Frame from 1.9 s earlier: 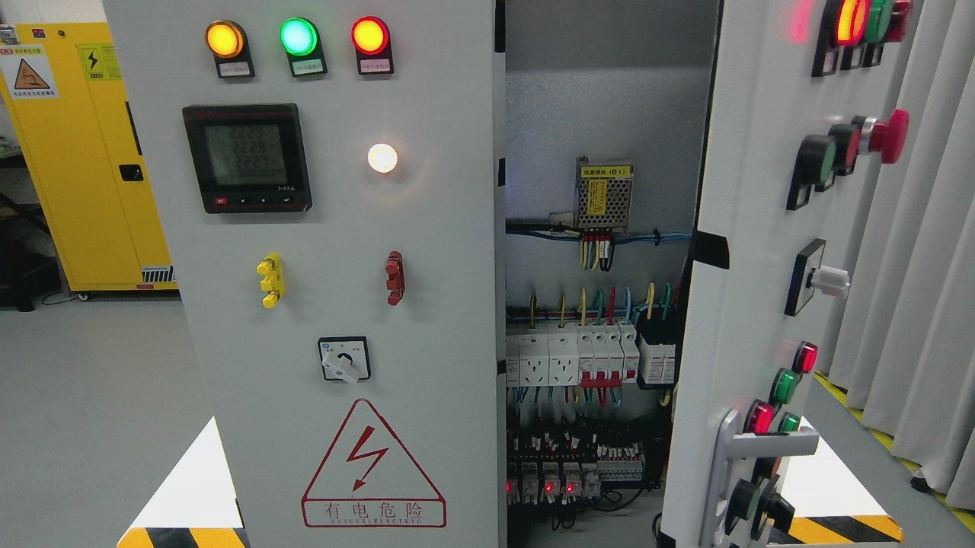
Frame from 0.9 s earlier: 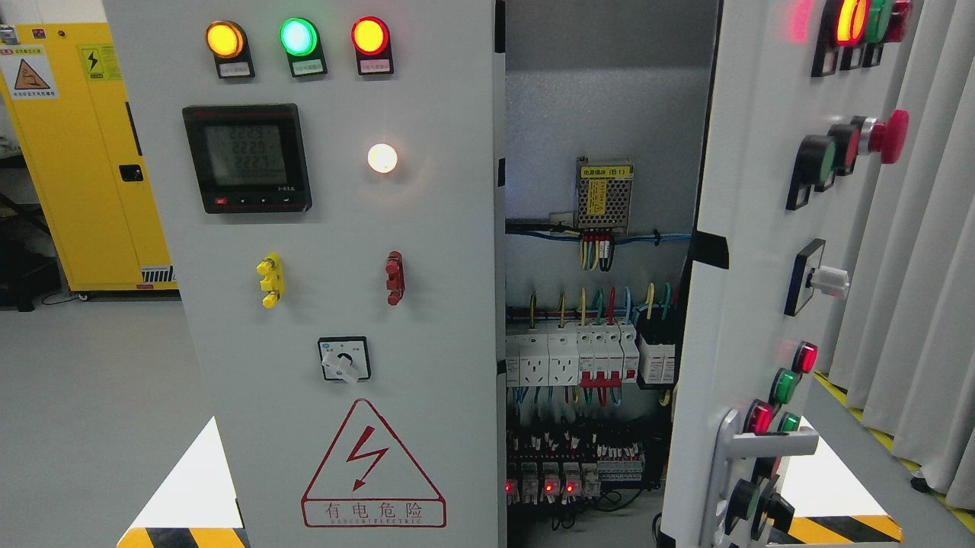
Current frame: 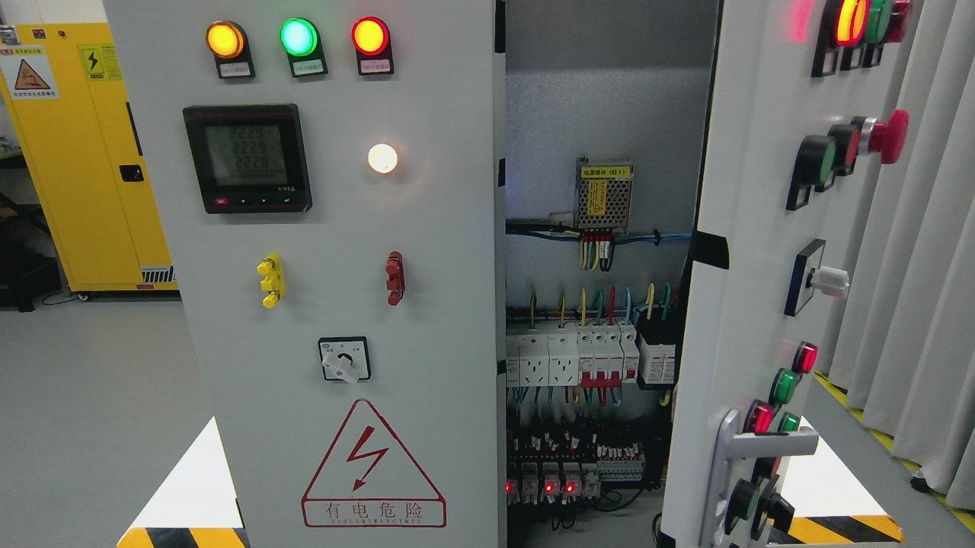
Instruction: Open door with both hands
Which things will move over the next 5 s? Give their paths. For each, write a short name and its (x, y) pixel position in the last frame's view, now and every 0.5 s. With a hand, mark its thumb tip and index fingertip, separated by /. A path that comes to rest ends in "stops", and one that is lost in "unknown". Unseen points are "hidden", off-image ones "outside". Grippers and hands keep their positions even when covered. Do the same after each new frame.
gray cabinet door with push buttons and handle: (772, 265) (772, 265) (772, 265) (772, 265) (772, 265) (772, 265) (772, 265) (772, 265) (772, 265) (795, 268) (845, 275)
left robot hand: outside outside outside outside (270, 413)/(437, 425) (319, 369)/(482, 389) (401, 297)/(558, 328) (482, 237)/(628, 276) (551, 221)/(686, 270) (622, 230)/(741, 281) (673, 230)/(813, 285)

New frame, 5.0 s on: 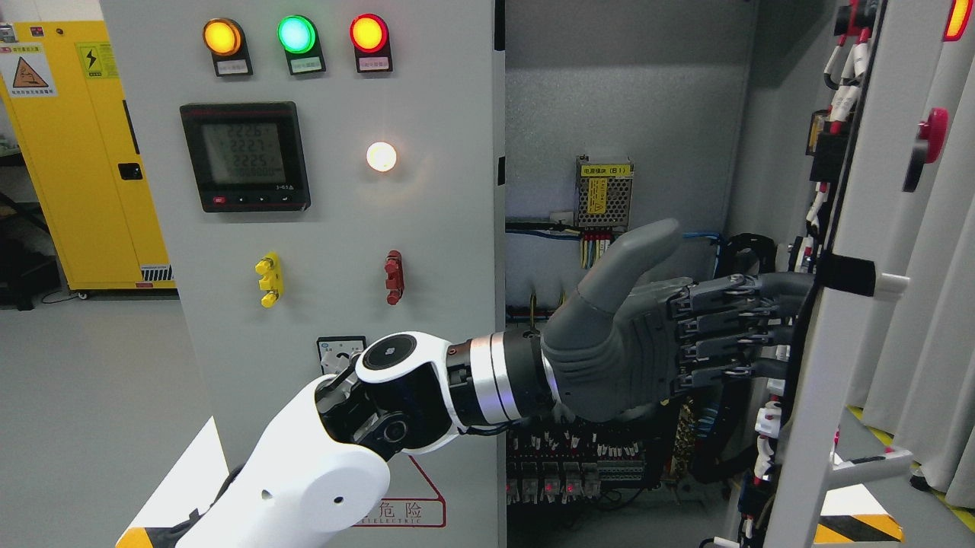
gray cabinet door with push buttons and handle: (846, 276) (868, 283) (891, 291) (909, 296) (916, 297) stops
left robot hand: (673, 230)/(814, 285) (762, 239)/(886, 292) (850, 248)/(959, 300) (941, 258)/(973, 315) (961, 271)/(973, 335) (973, 298)/(973, 359) (973, 273)/(973, 339) (766, 365)/(830, 399) outside outside outside

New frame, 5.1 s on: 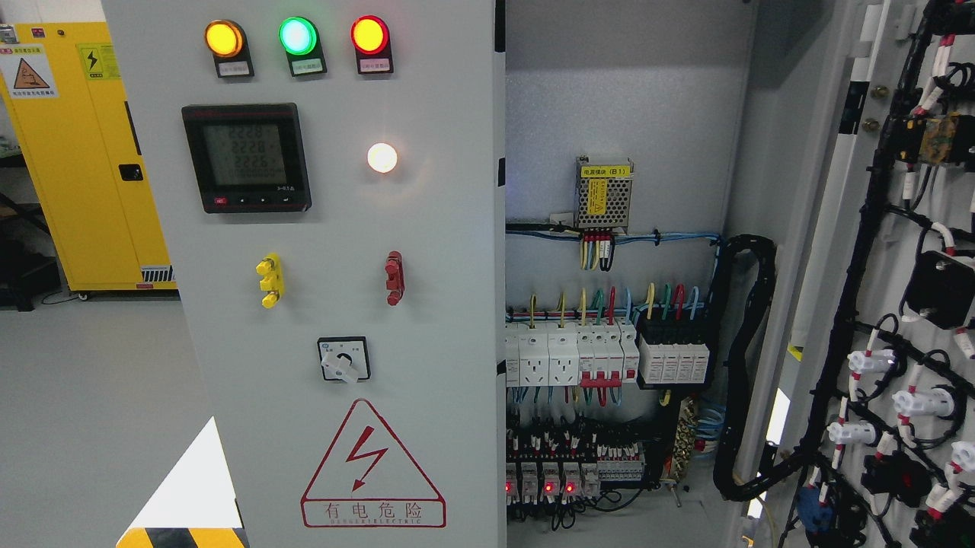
right robot hand: outside outside outside outside outside outside outside outside (608, 546)/(580, 531) (592, 471)/(557, 416) (576, 375)/(547, 325)

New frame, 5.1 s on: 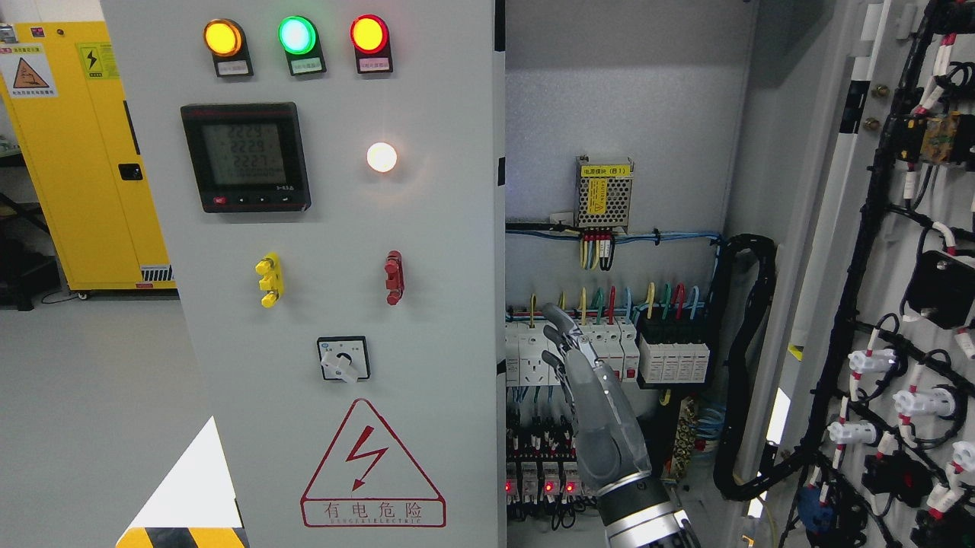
right robot hand: (573, 353)/(545, 307) (562, 300)/(541, 266) (549, 277)/(523, 254) (555, 261)/(516, 244) (564, 248)/(512, 236) (565, 241)/(503, 231) (556, 237)/(495, 230) (551, 234)/(488, 230) (549, 241)/(484, 237) (547, 248)/(480, 245) (542, 245)/(471, 244)

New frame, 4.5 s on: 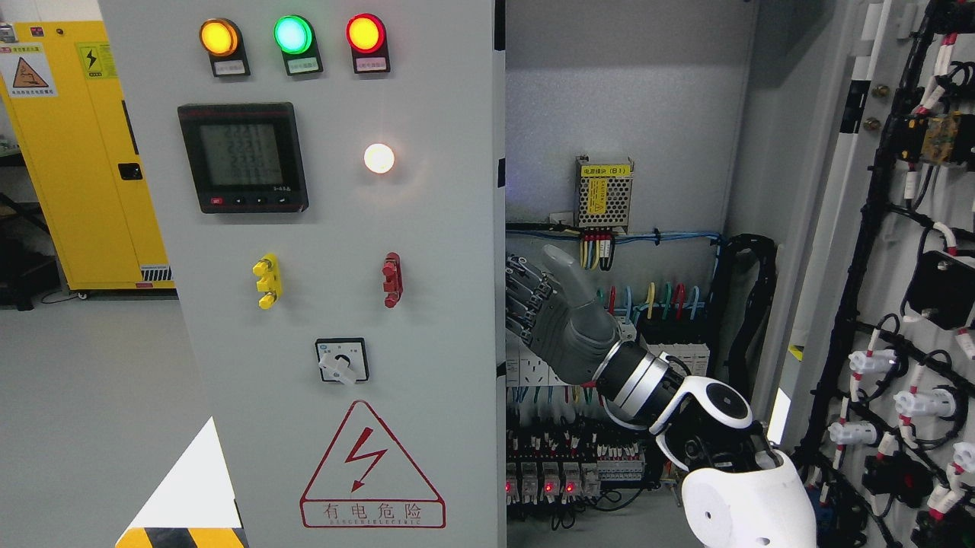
gray cabinet door with digital meter and warning sign: (324, 269) (310, 271) (295, 272) (190, 284) (87, 298) stops
right robot hand: (547, 248)/(480, 245) (542, 245)/(471, 244) (537, 243)/(462, 242) (533, 256)/(453, 253) (512, 288)/(431, 283) (472, 334)/(390, 330) (423, 406)/(335, 407) (374, 478)/(280, 485) outside outside outside

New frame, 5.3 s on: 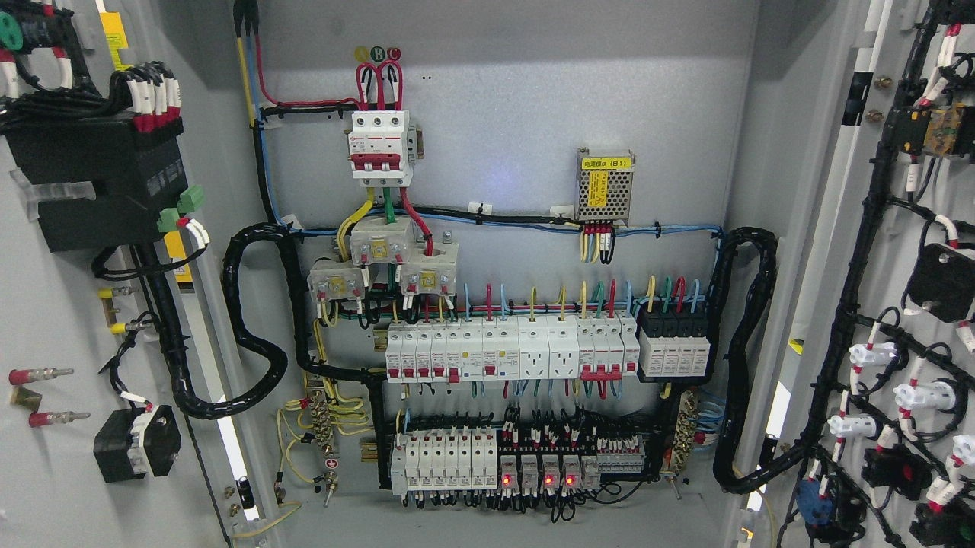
right robot hand: outside outside outside outside outside outside outside (786, 546)/(757, 531) (834, 542)/(801, 504) (857, 536)/(826, 493) (883, 527)/(850, 485)

